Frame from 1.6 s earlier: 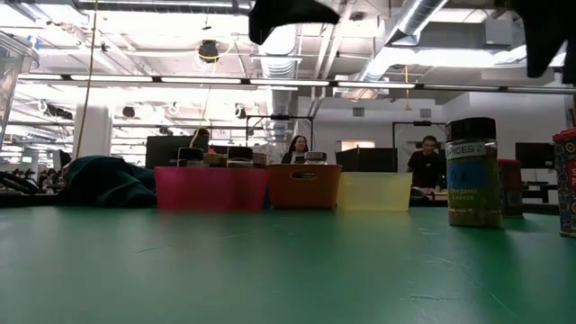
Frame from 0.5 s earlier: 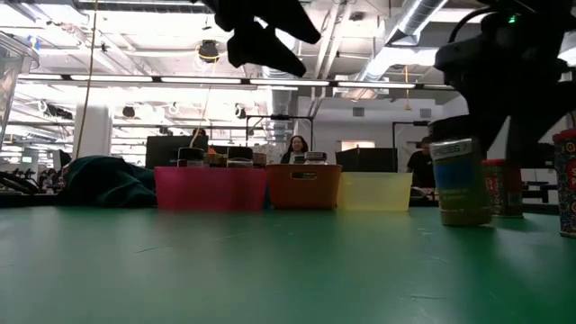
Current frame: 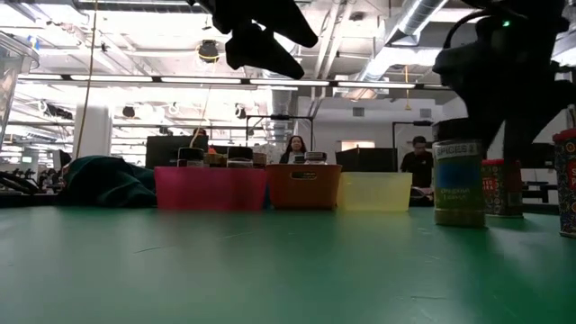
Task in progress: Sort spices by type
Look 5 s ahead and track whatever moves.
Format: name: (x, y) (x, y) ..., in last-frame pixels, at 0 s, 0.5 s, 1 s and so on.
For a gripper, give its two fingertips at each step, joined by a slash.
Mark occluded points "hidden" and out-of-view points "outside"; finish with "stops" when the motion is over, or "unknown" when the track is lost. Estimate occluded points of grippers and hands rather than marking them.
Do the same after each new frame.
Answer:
oregano jar with green label and black lid: (459, 173) (455, 172) (451, 172) (448, 171) (448, 171) (448, 171) (455, 171) (444, 167) (412, 143) (352, 89) (310, 48)
robot's left gripper: (301, 75)/(313, 48) (302, 74)/(311, 44) (302, 74)/(311, 44) (303, 77)/(313, 48) (303, 80)/(314, 53) (301, 83)/(311, 56) (300, 87)/(310, 60) (297, 89)/(306, 61) (285, 80)/(290, 48) (250, 26)/outside (268, 61)/(271, 28)
robot's right gripper: (475, 158)/(507, 164) (479, 115)/(503, 133) (452, 89)/(467, 119) (443, 93)/(454, 114) (416, 78)/(422, 94) (424, 108)/(427, 118) (445, 142)/(444, 146) (438, 155)/(438, 161) (418, 146)/(422, 154) (348, 77)/(355, 94) (303, 12)/(313, 37)

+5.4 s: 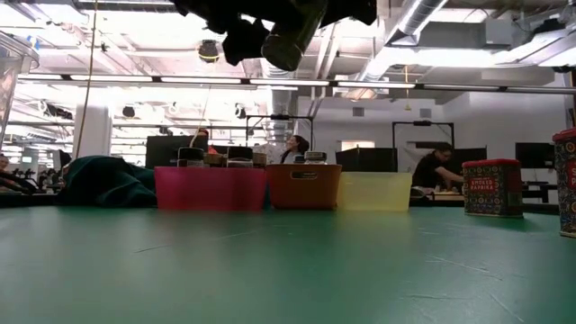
oregano jar with green label and black lid: (295, 27) (299, 29) (296, 42) (283, 53) (267, 64) (259, 71) (262, 72) (265, 74) (254, 73) (220, 77) (212, 79)
robot's left gripper: (296, 57)/(302, 28) (304, 42)/(310, 20) (300, 50)/(306, 33) (270, 105)/(275, 92) (262, 105)/(265, 85) (266, 86)/(267, 63) (262, 97)/(263, 76) (271, 87)/(273, 59) (261, 88)/(263, 66) (225, 89)/(227, 74) (215, 89)/(220, 76)
robot's right gripper: (300, 2)/(310, 29) (303, 5)/(314, 33) (305, 6)/(320, 41) (359, 33)/(373, 57) (310, 74)/(332, 95) (279, 63)/(307, 83) (265, 63)/(294, 86) (261, 61)/(290, 86) (270, 69)/(298, 91) (290, 72)/(318, 87) (296, 67)/(326, 82)

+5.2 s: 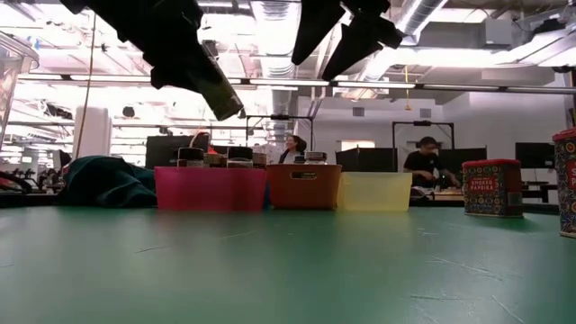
oregano jar with green label and black lid: (212, 80) (204, 97) (201, 106) (200, 119) (206, 147) (208, 163) (210, 176) stops
robot's left gripper: (215, 92)/(221, 81) (209, 108)/(218, 100) (202, 121)/(210, 115) (204, 126)/(210, 122) (211, 147)/(217, 145) (205, 172)/(213, 173) (217, 142)/(225, 142) (244, 102)/(255, 91) (258, 60)/(267, 35) (244, 25)/outside (230, 37)/(236, 13)
robot's right gripper: (296, 63)/(326, 80) (295, 63)/(326, 80) (295, 70)/(324, 84) (311, 44)/(339, 60) (319, 37)/(345, 53) (335, 49)/(359, 61) (362, 41)/(383, 53) (400, 89)/(420, 94) (461, 133)/(485, 135) (467, 156)/(499, 157) (471, 176)/(503, 178)

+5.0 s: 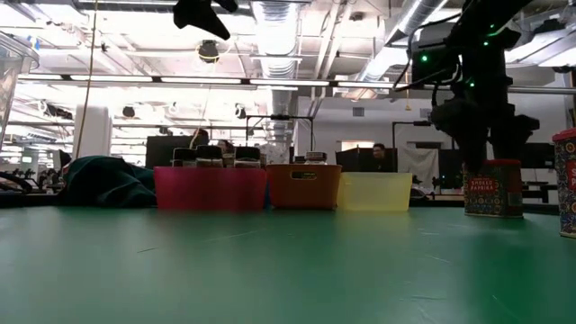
smoked paprika tin with red lid: (493, 188) (487, 187) (433, 132) (378, 142) (372, 166) (367, 184) (364, 187) stops
robot's left gripper: (230, 37)/(236, 13) (245, 27)/(252, 8) (250, 58)/(261, 35) (256, 53)/(267, 31) (244, 35)/(252, 10) (244, 43)/(253, 22) (242, 45)/(250, 25) (241, 46)/(251, 24) (240, 35)/outside (240, 24)/outside (239, 22)/outside
robot's right gripper: (471, 176)/(503, 178) (473, 177)/(496, 179) (425, 124)/(445, 132) (369, 118)/(380, 121) (367, 160)/(367, 156) (374, 166)/(372, 163) (379, 142)/(381, 140) (375, 89)/(398, 100) (462, 86)/(505, 95) (521, 105)/outside (564, 142)/outside

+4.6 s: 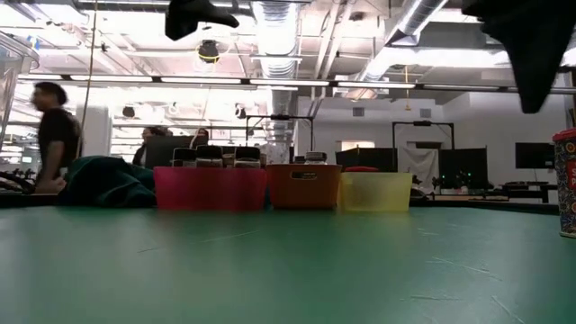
smoked paprika tin with red lid: (570, 183) (567, 184) (553, 179) (480, 149) (407, 119) (386, 140) (363, 157) (358, 156) (359, 162) (362, 177) (365, 186)
robot's left gripper: (240, 23)/outside (239, 22)/outside (235, 27)/outside outside (238, 18)/outside (241, 44)/(247, 21) (237, 54)/(246, 34) (233, 56)/(244, 38) (234, 44)/(246, 24) (228, 52)/(241, 33) (228, 53)/(240, 34)
robot's right gripper: (528, 115)/outside (567, 148)/outside outside (476, 133)/(495, 134) (413, 117)/(415, 119) (384, 126)/(380, 127) (369, 150)/(365, 149) (363, 149)/(361, 150) (361, 154)/(359, 156) (363, 172)/(362, 174) (380, 173)/(380, 176)

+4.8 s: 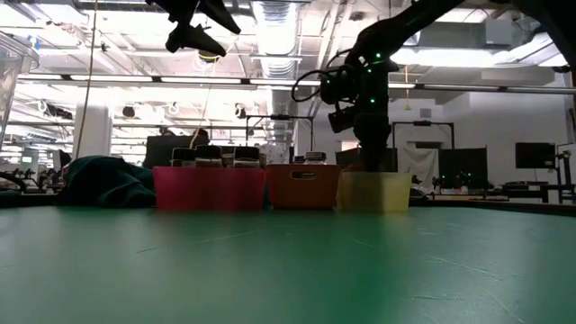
robot's left gripper: (228, 53)/(240, 34) (219, 63)/(233, 45) (213, 77)/(226, 63) (172, 101)/(180, 87) (165, 94)/(167, 76) (164, 119)/(167, 99) (158, 135)/(162, 117) stops
robot's right gripper: (369, 174)/(371, 176) (376, 150)/(377, 152) (355, 82)/(368, 101) (398, 70)/(413, 95) (418, 61)/(430, 90) (432, 69)/(438, 103) (442, 59)/(445, 94) (441, 79)/(448, 113) (443, 99)/(455, 131) stops

